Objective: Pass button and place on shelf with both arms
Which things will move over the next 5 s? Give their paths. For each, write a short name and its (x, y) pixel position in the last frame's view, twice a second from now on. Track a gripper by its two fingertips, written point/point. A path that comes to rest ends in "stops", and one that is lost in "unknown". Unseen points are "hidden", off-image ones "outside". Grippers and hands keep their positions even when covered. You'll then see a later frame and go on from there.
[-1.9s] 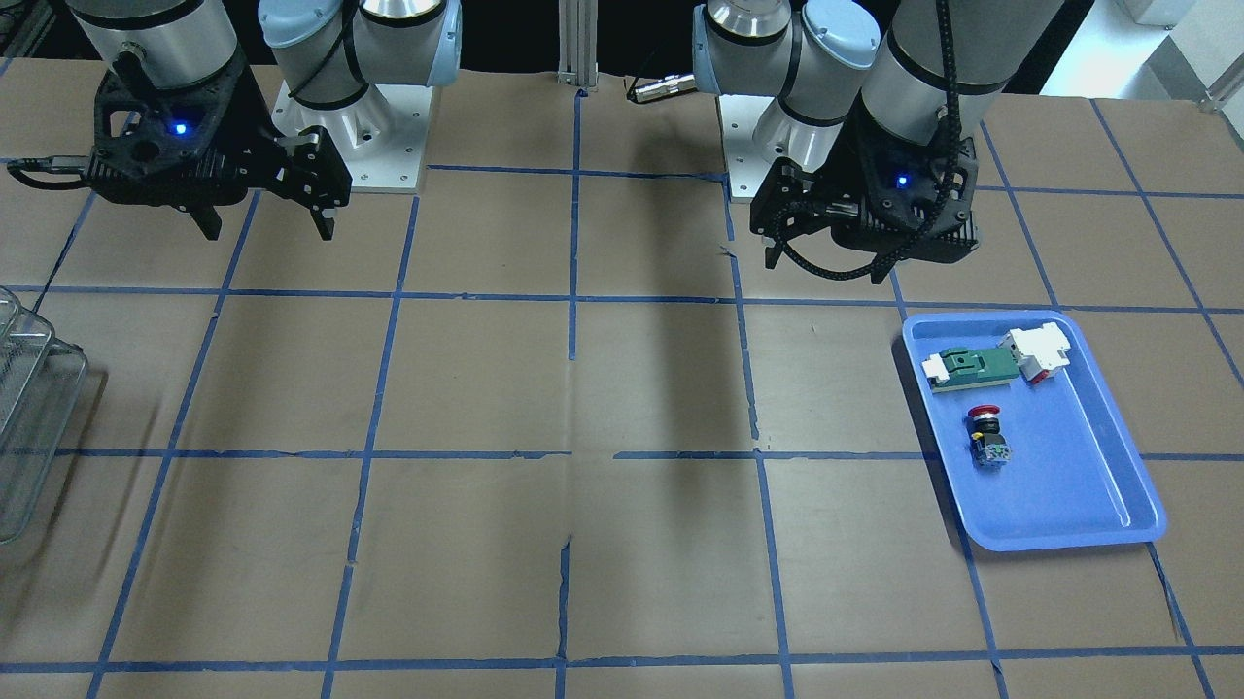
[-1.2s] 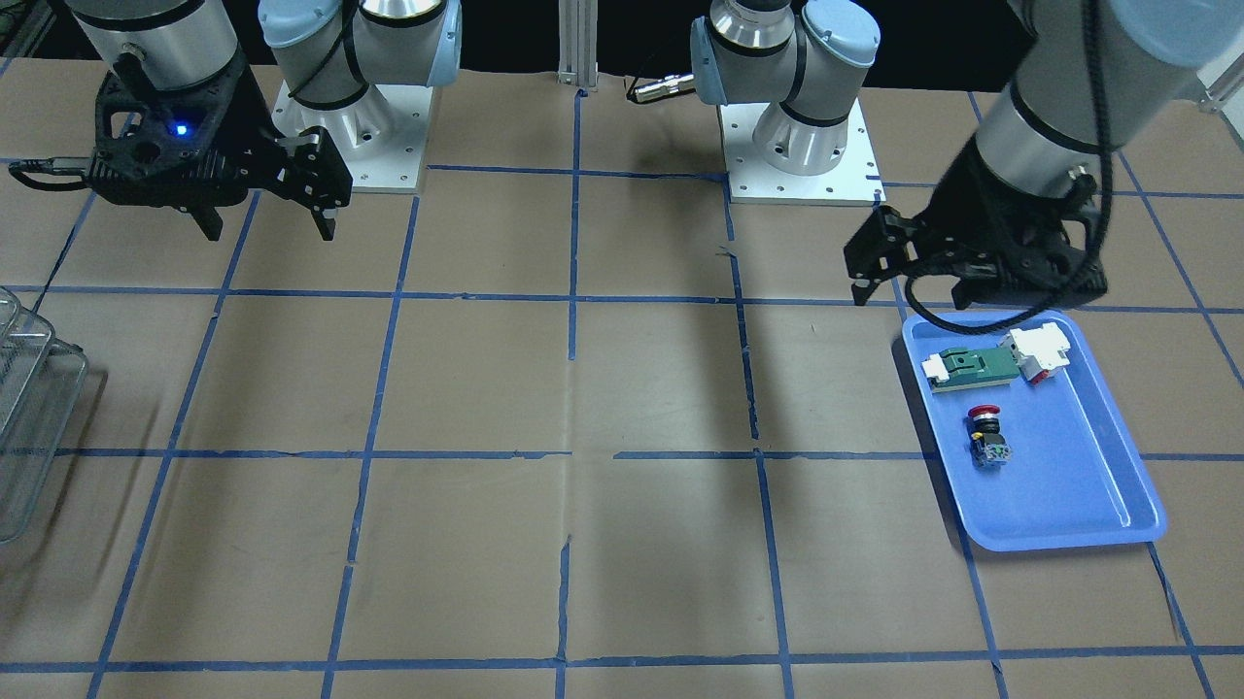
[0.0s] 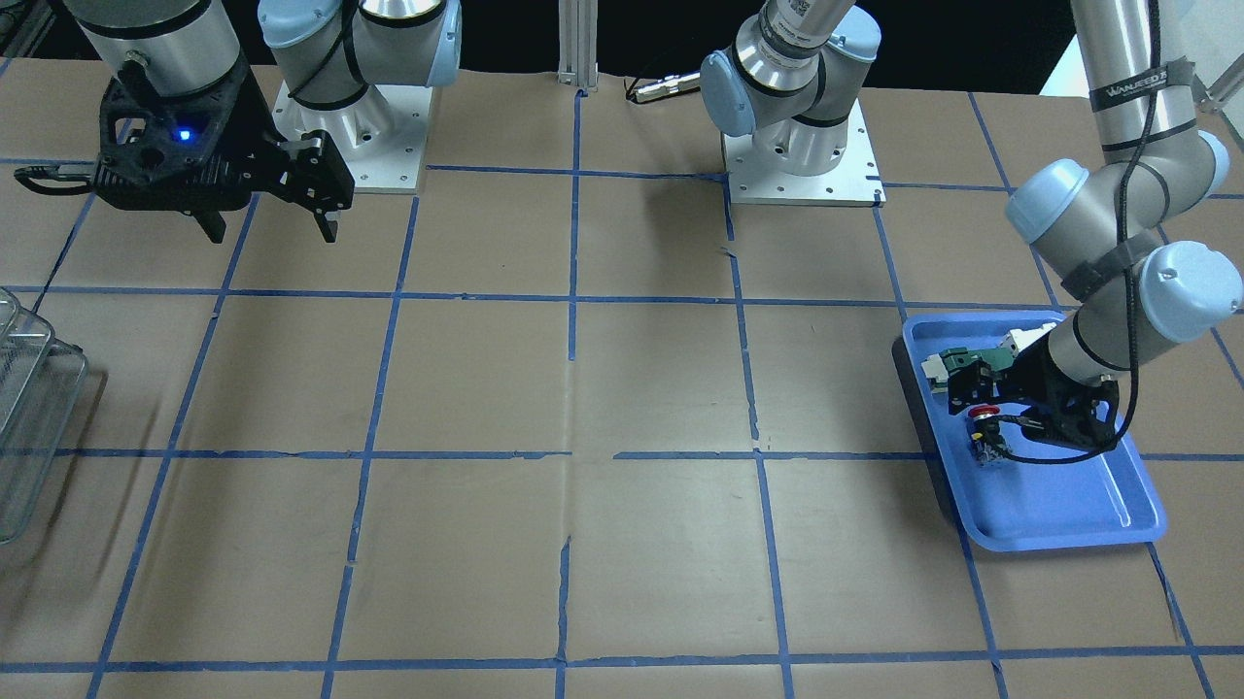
red push button: (987, 433) (993, 446) (999, 459) (1005, 471) (851, 452) (690, 432) (529, 411) (465, 377) (411, 341) (357, 306) (348, 289)
robot's left gripper: (1017, 422)/(951, 410) (1000, 424)/(940, 411) (986, 425)/(959, 419) (1012, 459)/(983, 444) (901, 499)/(880, 471) (693, 486)/(683, 452) (540, 436)/(539, 403) (465, 412)/(467, 380) (410, 368)/(415, 338) (377, 341)/(383, 311) (366, 316)/(372, 286)
robot's right gripper: (330, 236)/(225, 236) (328, 236)/(223, 236) (329, 236)/(224, 237) (328, 236)/(223, 237) (320, 238)/(214, 241) (257, 234)/(147, 264) (231, 195)/(146, 267) (261, 180)/(213, 260) (265, 248)/(231, 329) (304, 265)/(284, 350) (313, 253)/(293, 337)

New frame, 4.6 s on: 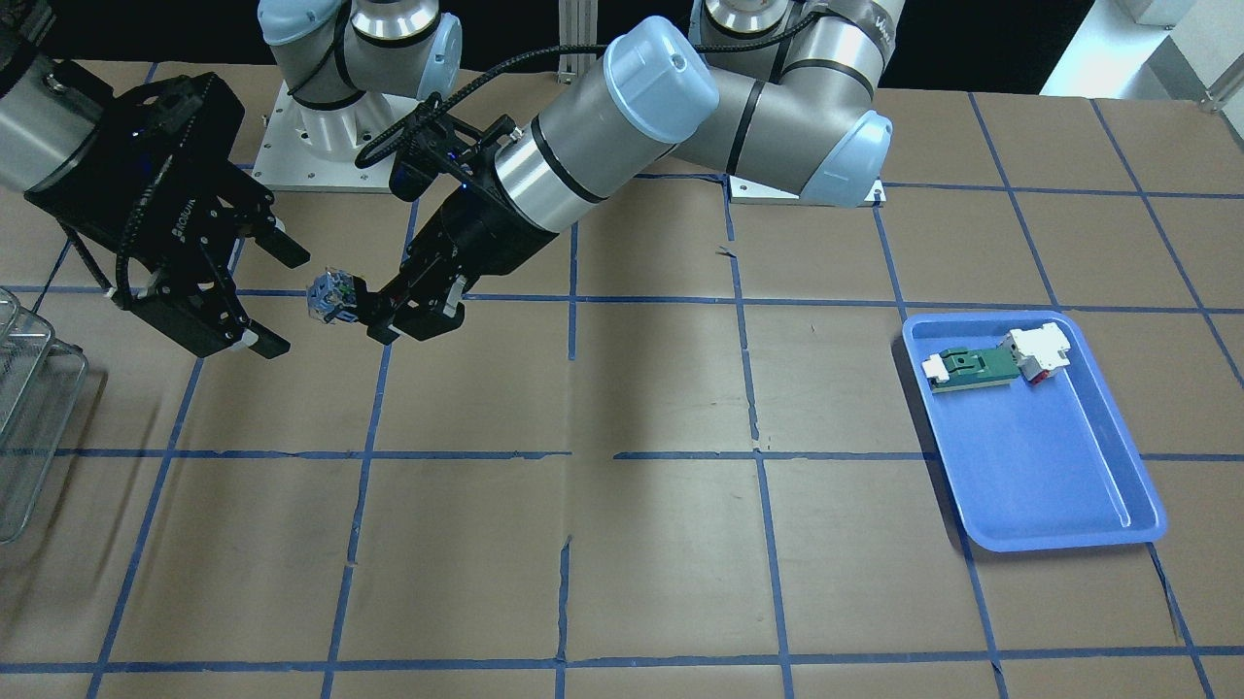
red push button: (350, 301) (348, 287) (346, 273) (345, 261) (347, 258) (349, 255) (339, 266) (327, 280) hidden hidden hidden
robot's left gripper: (374, 337)/(380, 307) (365, 313)/(372, 284) (367, 305)/(374, 277) (370, 302)/(376, 274) (371, 300)/(378, 272) (371, 299)/(378, 271) (385, 310)/(395, 257) (449, 323)/(447, 258) (636, 341)/(596, 272) (843, 343)/(769, 285) (910, 330)/(817, 292)
robot's right gripper: (306, 264)/(285, 349) (313, 250)/(293, 334) (321, 226)/(301, 308) (333, 205)/(313, 287) (336, 207)/(318, 286) (342, 238)/(333, 276) (341, 238)/(333, 275) (289, 267)/(277, 305) (4, 363)/outside outside outside

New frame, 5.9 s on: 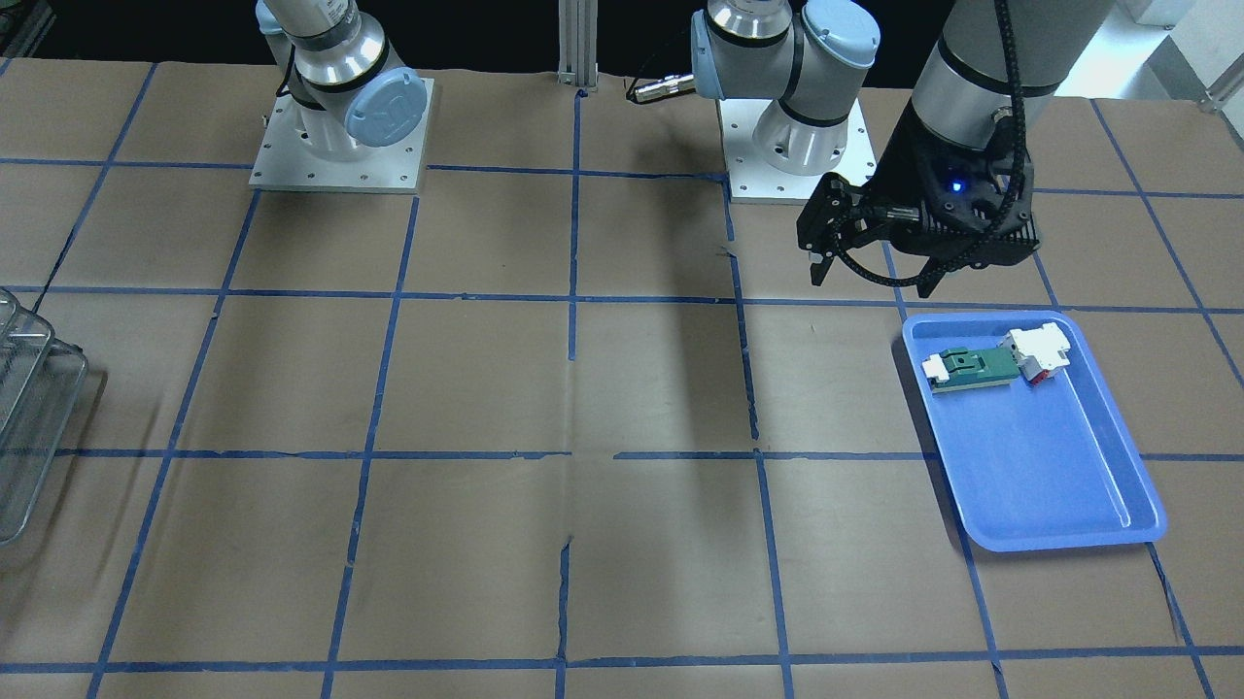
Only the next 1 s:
robot's right gripper: outside (16, 244)/outside (252, 215)/(136, 239)

